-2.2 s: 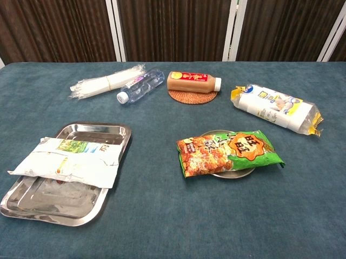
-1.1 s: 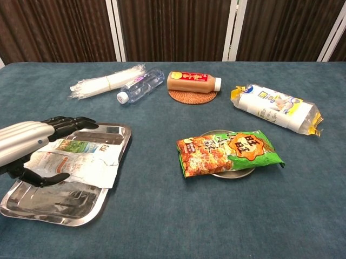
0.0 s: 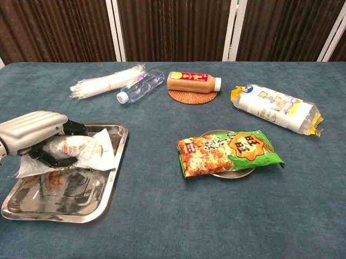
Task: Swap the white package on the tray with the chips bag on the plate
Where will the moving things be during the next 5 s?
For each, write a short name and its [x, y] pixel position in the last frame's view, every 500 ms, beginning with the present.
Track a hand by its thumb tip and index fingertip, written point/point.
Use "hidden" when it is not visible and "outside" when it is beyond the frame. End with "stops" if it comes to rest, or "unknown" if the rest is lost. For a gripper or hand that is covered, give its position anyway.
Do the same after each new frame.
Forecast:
white snack package: [68, 154] [126, 116] [160, 107] [163, 112] stops
green and orange chips bag: [227, 153] [227, 153] [227, 153] [227, 153] [227, 153] [227, 153] [226, 152] [225, 146] [218, 140] [177, 167] [173, 195]
left robot hand: [77, 160]/[88, 138] [132, 123]/[141, 101] [166, 113]/[178, 87] [159, 125]/[180, 87] [140, 137]/[166, 92] outside outside outside outside outside outside
right robot hand: outside outside outside outside outside [263, 178]/[236, 116] [231, 170]/[209, 122] [227, 162]/[212, 125] [220, 152]/[210, 121] [181, 180]/[167, 144] [186, 189]/[164, 138]

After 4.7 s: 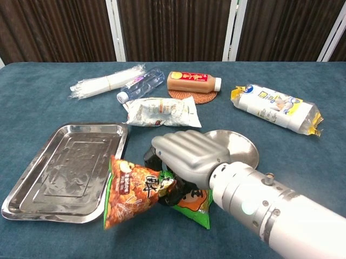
white snack package: [163, 112] [163, 112] [163, 112] [163, 112] [159, 106] [217, 117] [234, 131] [230, 140] stops
green and orange chips bag: [157, 190] [184, 198] [203, 197] stops
left robot hand: outside outside outside outside outside outside outside outside [0, 146]/[15, 100] [99, 205]/[135, 135] [199, 195]/[220, 129]
right robot hand: [161, 201]/[147, 169] [203, 181]/[176, 118] [185, 125]/[175, 77] [155, 134]/[150, 90] [150, 112]/[149, 82] [203, 124]/[201, 92] [221, 135]/[211, 98] [229, 139]/[212, 88] outside outside outside

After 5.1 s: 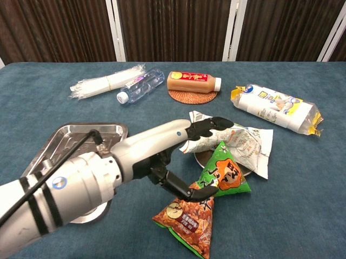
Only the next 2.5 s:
green and orange chips bag: [203, 197] [203, 197] [202, 199] [191, 206] [155, 187] [115, 151]
left robot hand: [218, 189]/[234, 125] [232, 189]/[243, 130] [220, 198]/[230, 144] [207, 206]/[214, 178] [175, 180]/[180, 158] [134, 143]/[141, 123]

